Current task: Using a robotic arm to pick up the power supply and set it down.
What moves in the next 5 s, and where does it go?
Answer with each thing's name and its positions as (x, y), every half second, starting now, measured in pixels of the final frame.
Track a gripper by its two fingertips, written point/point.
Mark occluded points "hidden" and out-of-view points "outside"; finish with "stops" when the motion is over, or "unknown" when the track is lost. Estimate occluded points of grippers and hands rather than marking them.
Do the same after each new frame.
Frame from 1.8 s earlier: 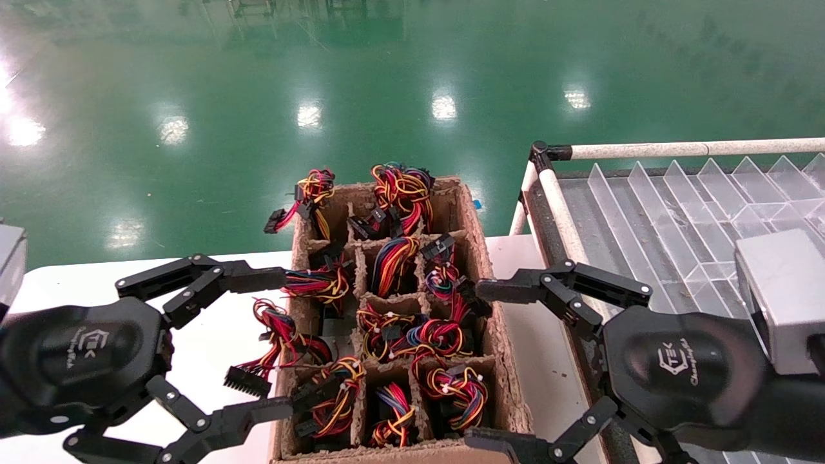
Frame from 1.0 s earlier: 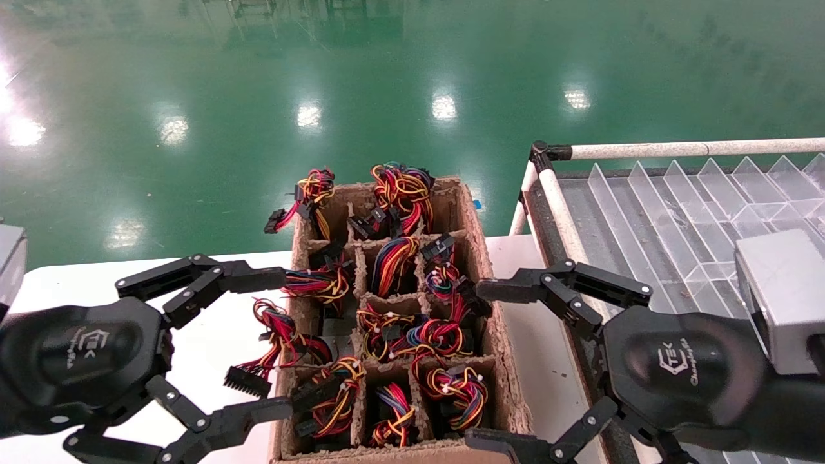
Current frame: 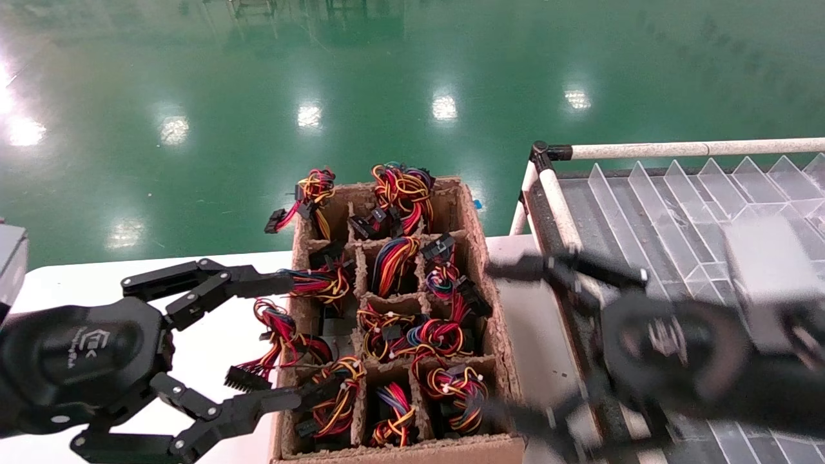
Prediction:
grey power supply with coloured cables: (318, 229) (318, 229) (318, 229) (318, 229) (318, 229) (318, 229) (324, 210) (340, 164) (356, 119) (432, 62) (553, 93)
robot's left gripper: (200, 454)/(200, 332) (214, 427)/(213, 346) (223, 396)/(222, 368) (224, 385)/(224, 378) stops
robot's right gripper: (458, 381)/(472, 285) (380, 241)/(412, 179) (286, 203)/(327, 163) (278, 201)/(323, 173) (272, 202)/(316, 181) (274, 195)/(304, 184) (281, 183)/(294, 178) (291, 118)/(302, 116) outside outside outside

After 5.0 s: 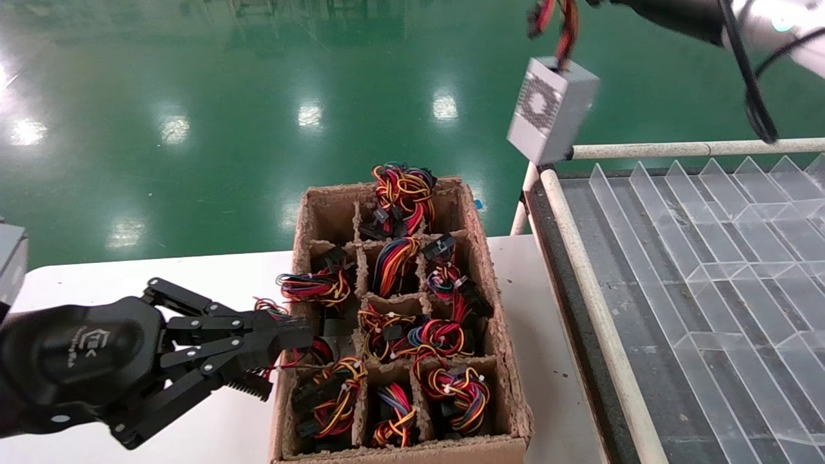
grey power supply with coloured cables: (553, 93) (606, 114) (613, 131) (588, 132) (592, 132) (604, 134) (610, 132) (597, 128) (579, 134) (579, 139) (576, 146)
robot's right gripper: outside (623, 3)/outside (630, 26)/(639, 22) (575, 36)/(584, 32) (587, 35)/(596, 32) (619, 34)/(628, 32) (636, 26)/(645, 24) (594, 31)/(603, 30) (565, 43)/(574, 42) (570, 44)/(581, 42) (580, 16)/(608, 11)

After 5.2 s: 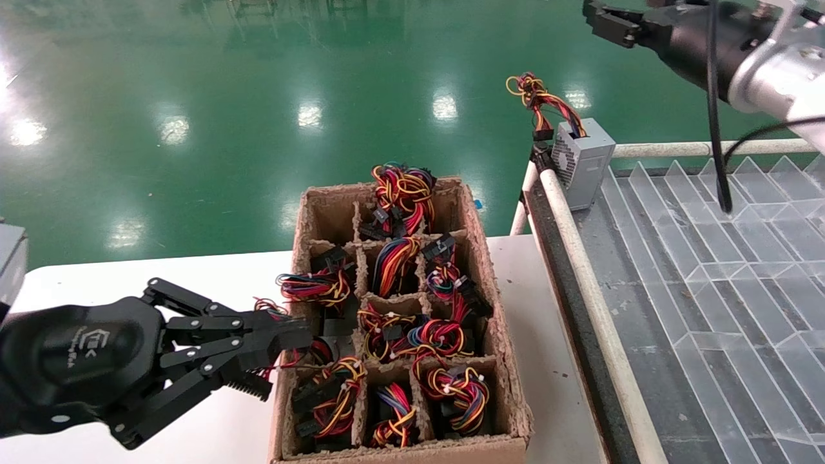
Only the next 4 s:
robot's left gripper: (224, 385)/(224, 378) (224, 385)/(224, 378) (223, 398)/(222, 367) (213, 431)/(211, 344) (199, 456)/(199, 332) (195, 461)/(196, 329) stops
robot's right gripper: (573, 12)/(610, 4) (511, 86)/(554, 71) (465, 163)/(503, 135) (444, 265)/(472, 209) (461, 425)/(469, 314) (469, 459)/(472, 336) (466, 445)/(471, 327) stops

